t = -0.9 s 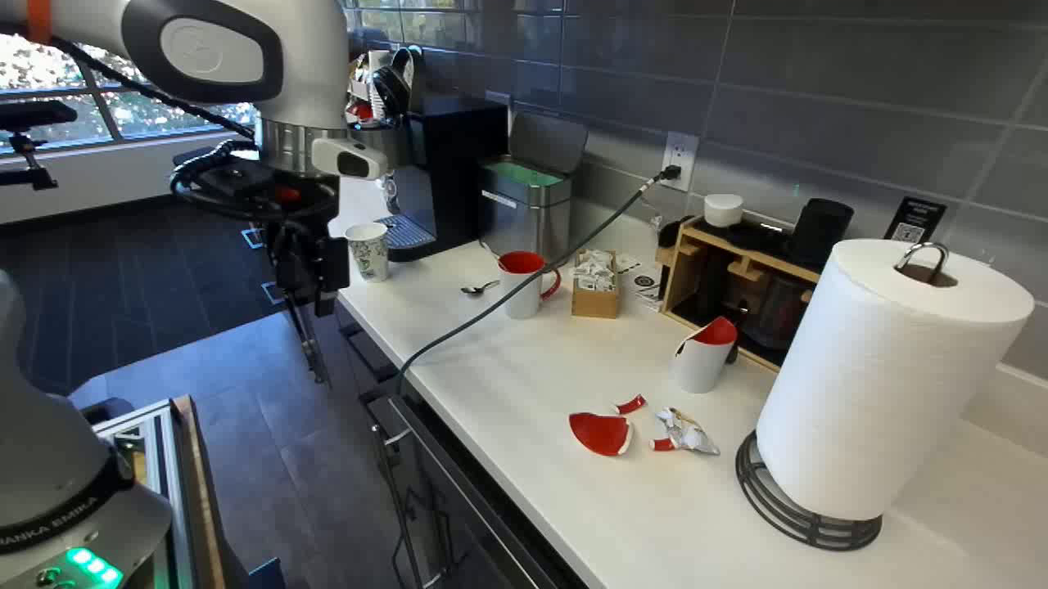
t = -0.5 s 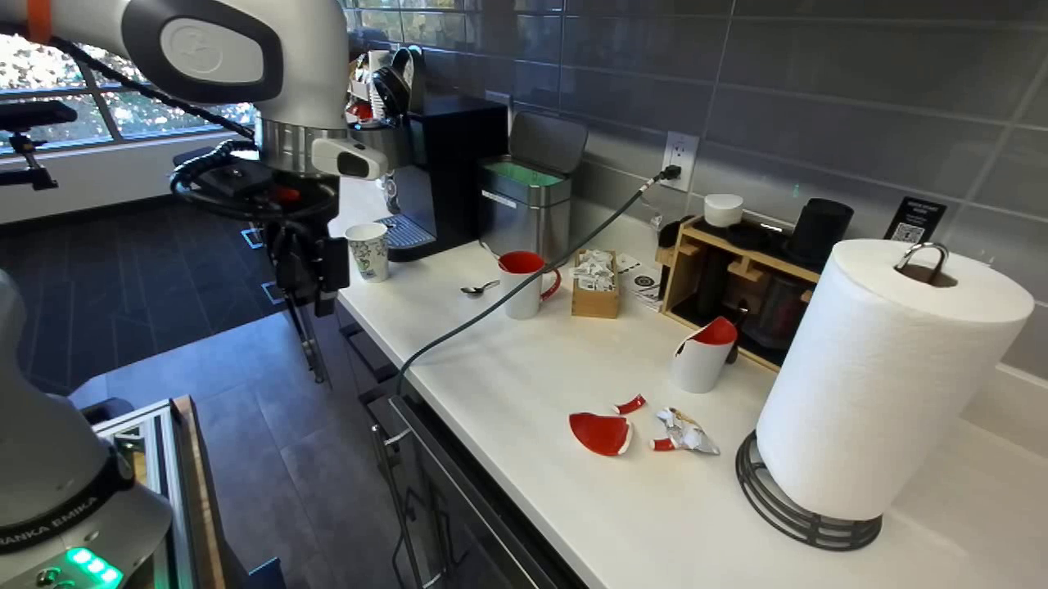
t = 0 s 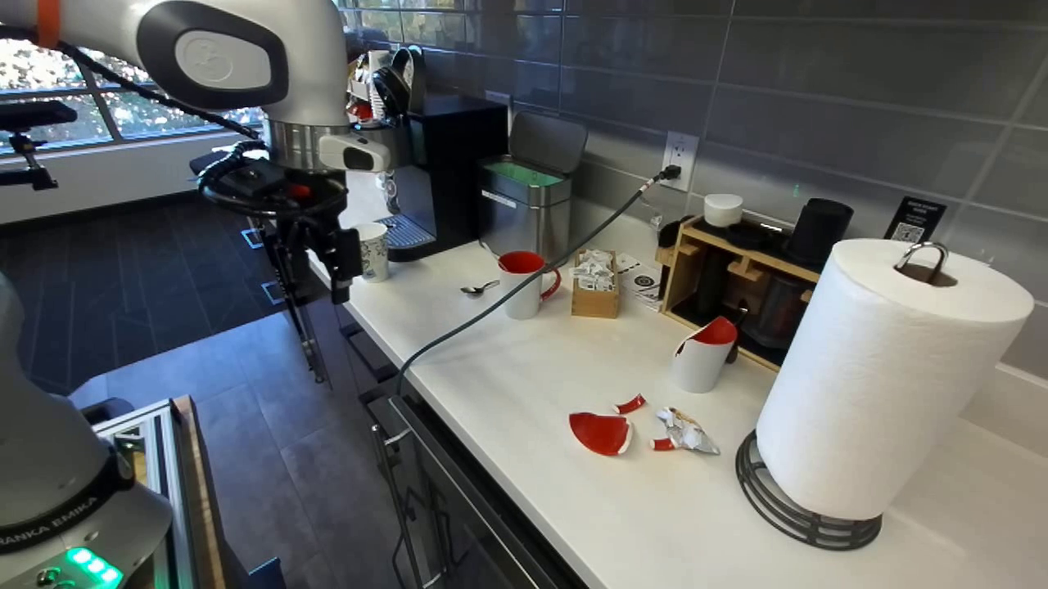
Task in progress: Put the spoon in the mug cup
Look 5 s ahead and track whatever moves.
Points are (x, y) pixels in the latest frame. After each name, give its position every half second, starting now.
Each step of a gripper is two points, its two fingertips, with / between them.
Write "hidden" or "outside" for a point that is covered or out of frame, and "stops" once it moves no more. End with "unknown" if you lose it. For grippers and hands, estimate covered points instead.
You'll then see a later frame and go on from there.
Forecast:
gripper: (342, 302)/(305, 281) (387, 265)/(357, 252) (399, 262)/(372, 248) (399, 261)/(372, 248) (414, 248)/(392, 232) (454, 243)/(431, 234) (453, 263)/(432, 254) (480, 267)/(459, 253) (486, 267)/(465, 253) (499, 277)/(476, 263) (506, 285)/(486, 273)

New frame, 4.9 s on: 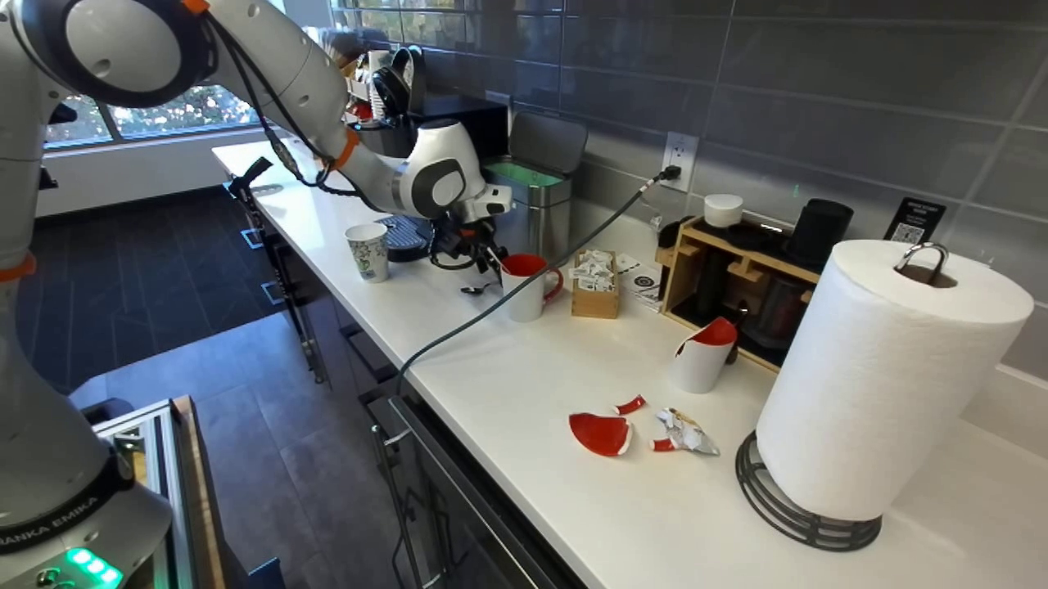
metal spoon: (478, 288) (478, 288) (478, 280) (478, 241) (504, 195) (519, 210) (534, 225) (548, 239) (544, 254) (537, 263) (537, 263)
gripper: (506, 284)/(485, 271) (497, 288)/(489, 283) (493, 281)/(491, 279) (492, 241)/(490, 239) (502, 199)/(500, 197) (522, 199)/(520, 197) (542, 237)/(540, 234) (547, 242)/(545, 239) (557, 251)/(551, 244) (555, 243)/(542, 226) (523, 238)/(504, 211)

